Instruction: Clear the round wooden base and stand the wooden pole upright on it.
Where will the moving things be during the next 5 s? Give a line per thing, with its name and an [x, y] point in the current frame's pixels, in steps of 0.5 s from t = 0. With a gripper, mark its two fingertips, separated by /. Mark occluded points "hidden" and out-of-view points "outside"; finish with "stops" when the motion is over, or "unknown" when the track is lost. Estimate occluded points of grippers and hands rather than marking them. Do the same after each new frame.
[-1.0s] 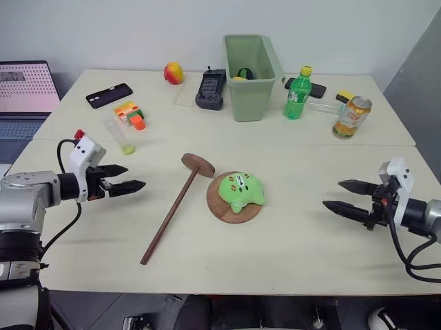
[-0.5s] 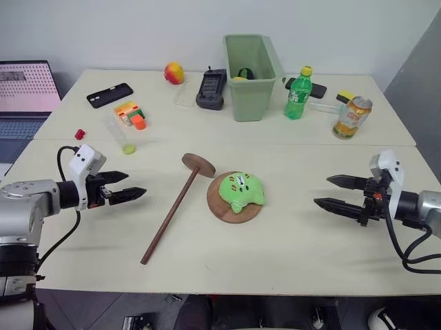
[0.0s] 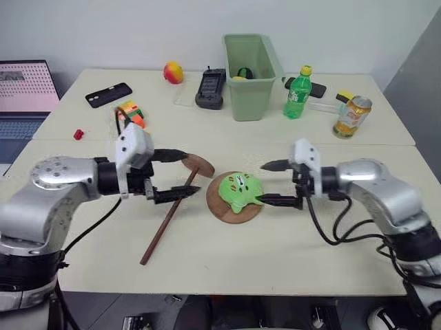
green plush toy: [241, 190] [240, 191] [243, 185] [281, 154] [304, 137] [305, 139] [310, 141] [311, 141] [313, 141] [316, 142] [317, 142]
wooden pole with disc top: [181, 196] [182, 196] [182, 196] [176, 197] [173, 198] [173, 198] [178, 195] [178, 195] [182, 192] [195, 113] [242, 100]
left gripper: [189, 155]/[201, 188] [198, 166]/[208, 201] [199, 162]/[211, 195] [216, 140]/[229, 174] [215, 128]/[229, 160] [165, 134]/[180, 154] [172, 179]/[185, 194] [177, 195]/[190, 205] [182, 195]/[190, 203] [198, 130]/[202, 135] [245, 125]/[250, 130]
right gripper: [260, 167]/[254, 197] [241, 176]/[240, 206] [249, 175]/[247, 190] [284, 148]/[280, 161] [304, 133]/[294, 149] [292, 140]/[280, 163] [266, 181]/[258, 214] [263, 197]/[256, 234] [263, 198]/[256, 234] [268, 194]/[258, 229] [279, 191]/[263, 225]

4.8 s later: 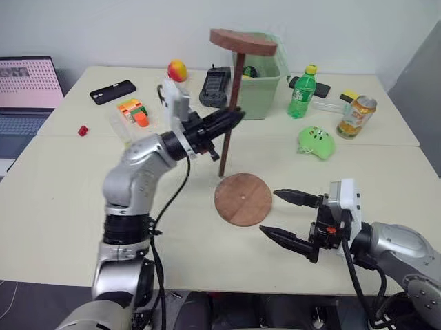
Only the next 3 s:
green plush toy: [317, 142] [317, 142] [315, 144] [312, 146] stops
wooden pole with disc top: [238, 80] [248, 131] [254, 133] [248, 140] [244, 145] stops
left gripper: [240, 108]/[245, 113] [253, 151]/[256, 157] [258, 151]/[263, 157] [254, 157]/[258, 163] [251, 161]/[254, 167] [239, 163]/[247, 179] [225, 167]/[235, 194]
right gripper: [273, 192]/[259, 226] [289, 190]/[270, 223] [291, 189]/[271, 219] [292, 190]/[271, 218] [292, 191]/[270, 218] [290, 189]/[269, 217] [287, 188]/[269, 219]

